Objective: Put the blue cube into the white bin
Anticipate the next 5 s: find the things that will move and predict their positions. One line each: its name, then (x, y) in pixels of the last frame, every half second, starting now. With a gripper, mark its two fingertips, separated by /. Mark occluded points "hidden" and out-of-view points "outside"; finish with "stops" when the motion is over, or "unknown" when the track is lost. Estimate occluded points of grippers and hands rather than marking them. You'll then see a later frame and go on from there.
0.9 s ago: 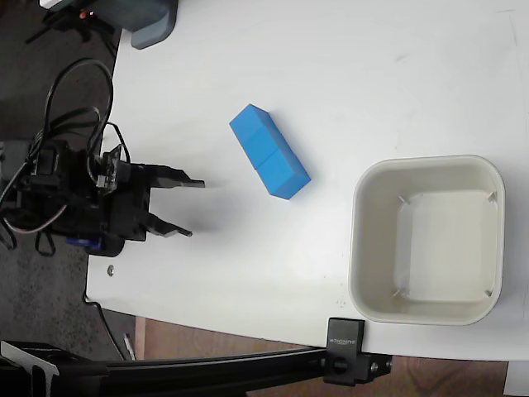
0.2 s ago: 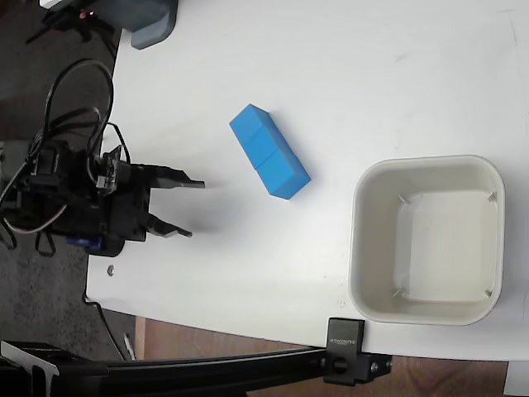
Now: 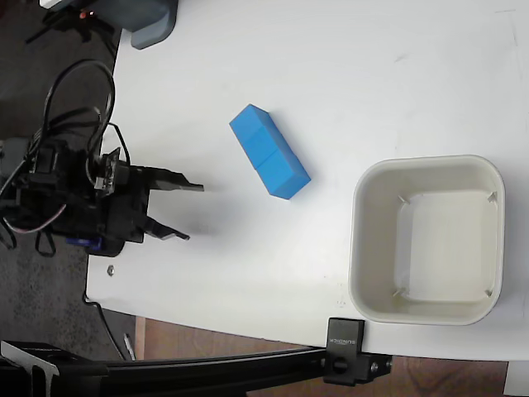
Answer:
black gripper: (203, 188)/(189, 238) (176, 152)/(159, 209) (217, 120)/(183, 170) (229, 104)/(197, 150) (242, 88)/(211, 130) (250, 91)/(218, 131) (255, 97)/(222, 136) (258, 105)/(225, 144) (264, 108)/(230, 146) (268, 112)/(234, 149) (269, 117)/(237, 151)

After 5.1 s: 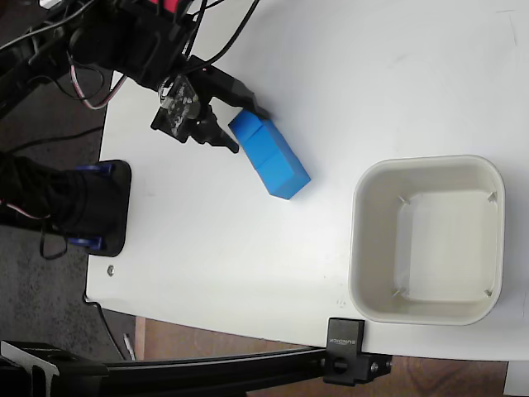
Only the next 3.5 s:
blue cube: (254, 130) (233, 122) (231, 118) (315, 217) (398, 237) (416, 222) stops
black gripper: (269, 117)/(238, 151) (247, 111)/(223, 139) (243, 97)/(222, 142) (322, 193)/(310, 247) (392, 211)/(384, 275) (307, 211)/(293, 282) (203, 171)/(195, 227) (197, 178)/(184, 232)

